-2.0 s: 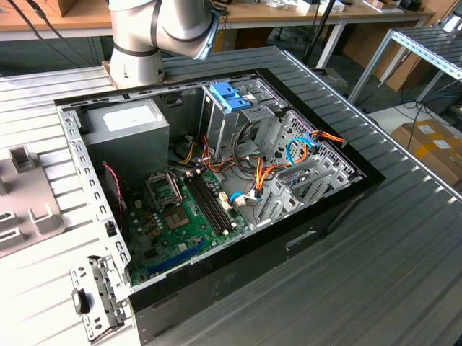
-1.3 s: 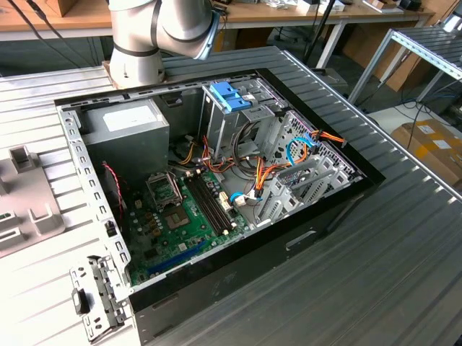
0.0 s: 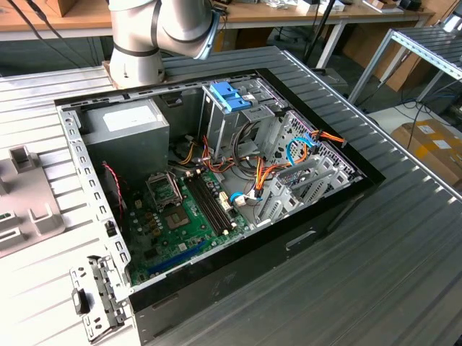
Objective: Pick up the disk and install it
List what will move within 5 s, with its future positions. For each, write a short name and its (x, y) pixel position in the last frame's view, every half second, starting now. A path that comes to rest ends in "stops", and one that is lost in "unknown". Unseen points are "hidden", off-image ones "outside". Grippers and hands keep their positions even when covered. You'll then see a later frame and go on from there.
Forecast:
hard disk in blue caddy: hidden hidden hidden hidden hidden (4, 280) (9, 263) (14, 236) (18, 220) stops

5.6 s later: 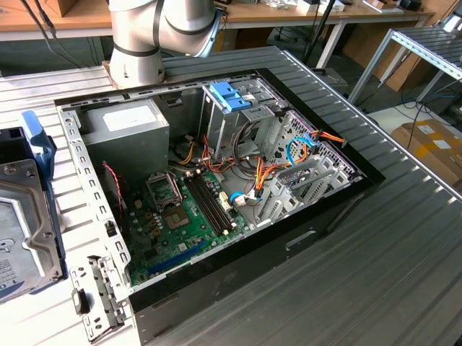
hard disk in blue caddy: (23, 218) (24, 218) (24, 218) (25, 219) (26, 220) (27, 220) (28, 221) (28, 222) stops

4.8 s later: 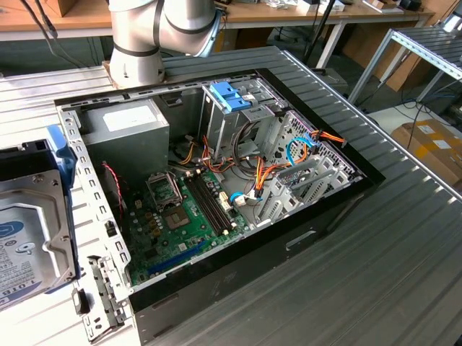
hard disk in blue caddy: (30, 223) (31, 224) (32, 225) (32, 226) (32, 227) (33, 229) (34, 231) (34, 232) (35, 234) stops

